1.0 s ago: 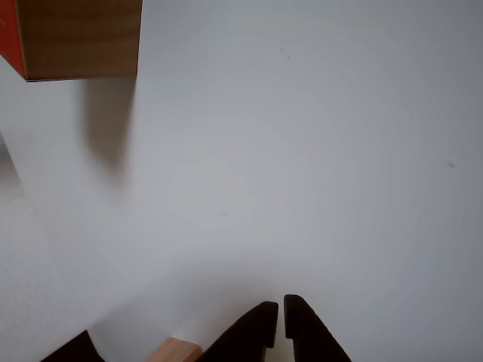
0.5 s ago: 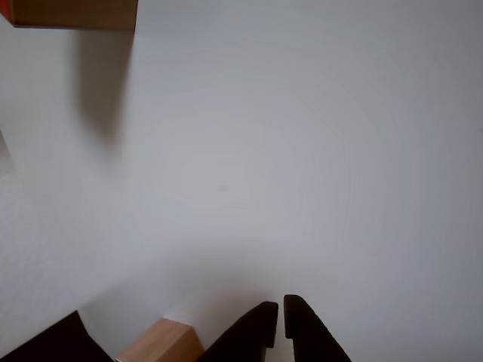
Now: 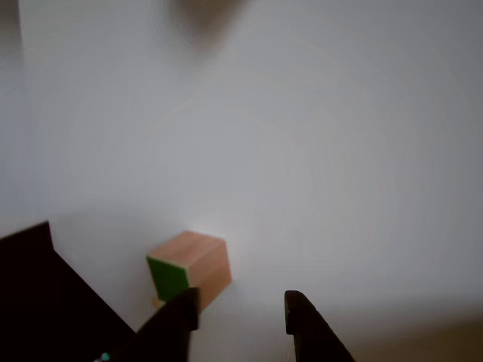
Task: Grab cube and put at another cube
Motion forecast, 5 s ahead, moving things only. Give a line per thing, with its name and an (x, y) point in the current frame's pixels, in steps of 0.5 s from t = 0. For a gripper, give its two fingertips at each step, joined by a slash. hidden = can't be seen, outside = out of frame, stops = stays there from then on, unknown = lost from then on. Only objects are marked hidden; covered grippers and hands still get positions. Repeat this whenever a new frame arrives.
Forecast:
wooden cube with green top: (189, 272) (211, 204) (180, 225) (149, 247) (130, 277) (143, 318) (197, 333) (208, 335) stops
black robot gripper: (195, 289)/(291, 292) (0, 332)/(291, 292) (0, 330)/(291, 292) (0, 328)/(291, 292) (7, 325)/(291, 291) (15, 322)/(291, 291) (96, 310)/(292, 291) (112, 308)/(292, 291) stops

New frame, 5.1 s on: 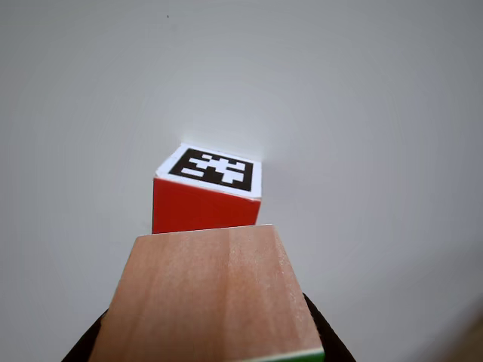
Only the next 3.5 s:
wooden cube with green top: (208, 334) (207, 334) (203, 318) (219, 220) (322, 45) hidden hidden hidden
black robot gripper: (112, 308)/(292, 290) (111, 307)/(292, 290) (107, 304)/(291, 290) (104, 296)/(291, 290) (150, 293)/(290, 292) (218, 299)/(289, 294) (272, 303)/(289, 296) (268, 302)/(289, 296)

